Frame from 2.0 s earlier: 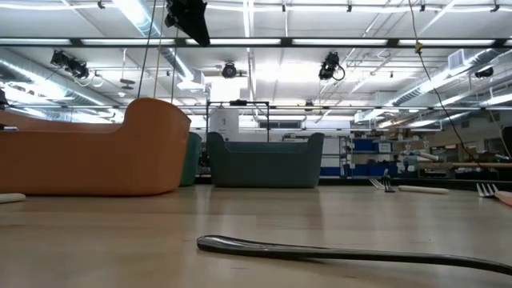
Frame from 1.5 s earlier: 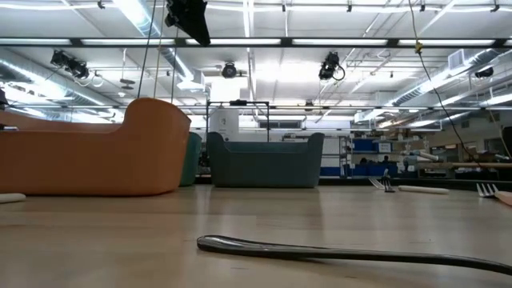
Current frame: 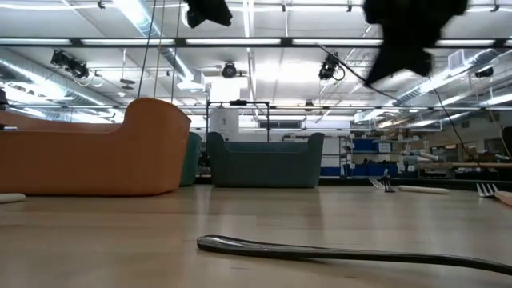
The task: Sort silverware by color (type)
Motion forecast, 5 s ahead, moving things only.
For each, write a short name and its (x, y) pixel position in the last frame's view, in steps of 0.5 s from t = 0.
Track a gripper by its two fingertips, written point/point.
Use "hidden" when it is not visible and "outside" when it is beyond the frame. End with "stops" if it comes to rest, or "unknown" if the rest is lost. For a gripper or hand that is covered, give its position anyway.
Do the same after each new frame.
all-metal silver fork: (357, 75) (320, 46) (282, 16) (285, 22) (282, 27) (231, 57) (180, 95) (172, 118) (168, 128) hidden hidden
robot's left gripper: (230, 24)/(231, 18) outside (282, 1)/outside (293, 11)/(296, 4) (295, 10)/(296, 9) (243, 56)/(243, 56) (187, 99)/(187, 99) (169, 127)/(169, 127) (163, 132)/(163, 132) (160, 132)/(162, 131) (176, 97)/(179, 92)
robot's right gripper: (362, 86)/(362, 86) (287, 9)/(287, 9) (284, 7)/(284, 7) (285, 17)/(286, 17) (286, 18)/(287, 19) (291, 35)/(295, 40) (300, 60)/(305, 62) (308, 78)/(312, 80) (308, 78)/(313, 80) (313, 88)/(318, 90) (363, 139)/(369, 140)

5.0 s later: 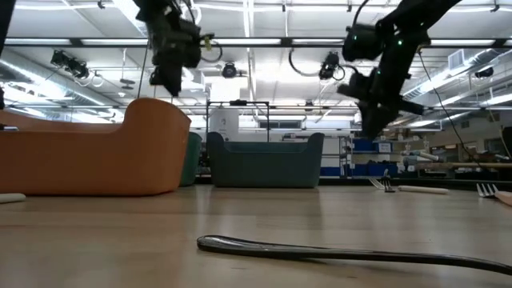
gray plastic bin: (265, 162) (265, 162) (265, 162) (265, 162) (265, 162) (280, 161) (289, 162) (289, 162) (289, 162) (285, 162) (276, 162)
white-handled fork: (411, 188) (411, 188) (411, 188) (411, 188) (411, 189) (432, 189) stops
dark metal fork: (388, 187) (388, 187) (388, 187) (388, 187) (387, 187) (405, 188) stops
robot's left gripper: (176, 97)/(179, 92) (188, 55)/(189, 49) (180, 54)/(181, 47) (183, 54)/(184, 47) (183, 54)/(184, 47) (189, 52)/(190, 46) stops
robot's right gripper: (363, 139)/(369, 140) (380, 174)/(389, 174) (398, 174)/(406, 174) (401, 184)/(407, 183) (406, 196)/(411, 194) (439, 176)/(439, 176) (440, 171)/(441, 171) (424, 148)/(424, 148) (441, 156)/(442, 156) (362, 151)/(363, 151) (330, 158)/(331, 158)

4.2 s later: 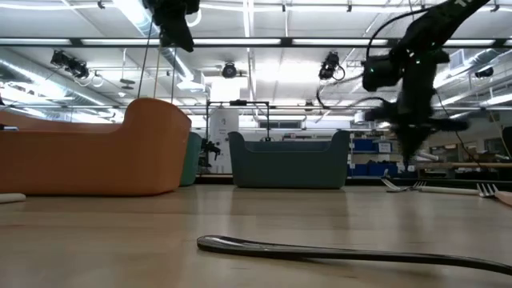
gray plastic bin: (289, 162) (282, 162) (269, 162) (262, 162) stops
robot's right gripper: (403, 163)/(404, 163) (347, 153)/(347, 153) (323, 160)/(323, 160) (331, 146)/(332, 146) (414, 123)/(416, 123) (442, 153)/(446, 153) (443, 184)/(453, 183) (446, 199)/(454, 197) (454, 190)/(456, 189) (436, 176)/(436, 176) (416, 185)/(422, 184)

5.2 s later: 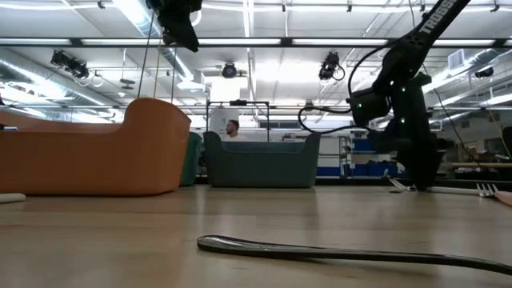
white-handled fork: (442, 190) (442, 190) (461, 175) (450, 161) (414, 154) (344, 124) (296, 109) (282, 120) hidden hidden hidden
dark metal fork: (409, 189) (409, 189) (441, 181) (436, 170) (410, 161) hidden hidden hidden hidden hidden hidden
robot's right gripper: (422, 192)/(428, 191) (429, 195)/(430, 195) (452, 180)/(453, 180) (430, 164)/(431, 164) (389, 158)/(390, 159) (330, 122)/(330, 122) (287, 94)/(287, 94) (280, 105)/(282, 107) (294, 92)/(297, 96) (387, 118)/(392, 121) (458, 129)/(468, 132)

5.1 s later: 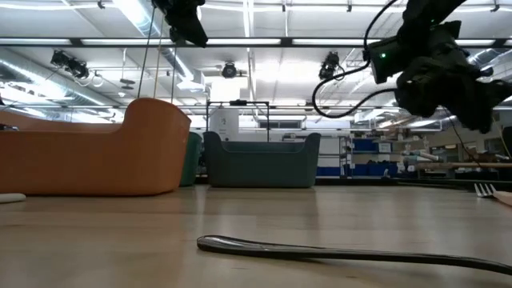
orange-handled fork: (500, 196) (500, 196) (500, 196) (499, 196) (471, 178) (402, 132) (333, 86) (282, 68) (276, 75) (270, 77) (238, 84)
robot's left gripper: (206, 47)/(207, 42) (206, 47)/(207, 42) (206, 47)/(207, 42) (207, 46)/(208, 41) (207, 46)/(208, 41) (215, 44)/(217, 39) (238, 57)/(242, 50) (273, 53)/(277, 46) (277, 52)/(281, 45) (281, 58)/(282, 57) (257, 61)/(257, 61)
robot's right gripper: (476, 128)/(488, 131) (470, 147)/(484, 146) (484, 164)/(502, 162) (493, 203)/outside (495, 210)/(502, 210) (420, 155)/(424, 156) (318, 61)/(320, 63) (280, 59)/(282, 60) (273, 66)/(274, 68) (271, 65)/(273, 67) (271, 58)/(275, 64)

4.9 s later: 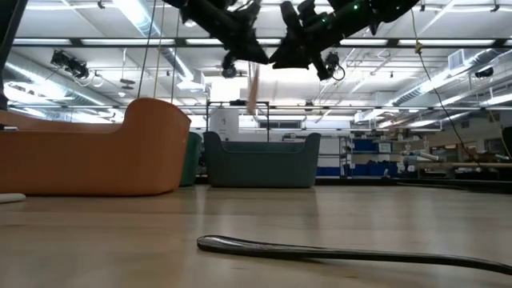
orange-handled fork: (254, 82) (170, 89) (86, 95) (85, 113) hidden hidden hidden hidden hidden hidden hidden
silver utensil with long curved handle: (368, 255) (368, 255) (368, 255) (368, 255) (368, 255) (368, 255) (368, 255) (368, 255) (368, 255) (367, 256) (382, 257)
robot's left gripper: (270, 61)/(271, 60) (167, 55)/(167, 54) (112, 103)/(111, 102) (121, 125)/(120, 123) (143, 128)/(139, 122) (149, 104)/(144, 93) (148, 84)/(138, 70) (152, 84)/(143, 71) (153, 83)/(144, 70) (153, 83)/(144, 70) (157, 82)/(149, 69)
robot's right gripper: (269, 61)/(273, 66) (280, 64)/(284, 69) (284, 71)/(288, 76) (278, 63)/(282, 69) (282, 61)/(287, 68) (305, 50)/(308, 64) (446, 38)/(429, 74) outside outside outside outside

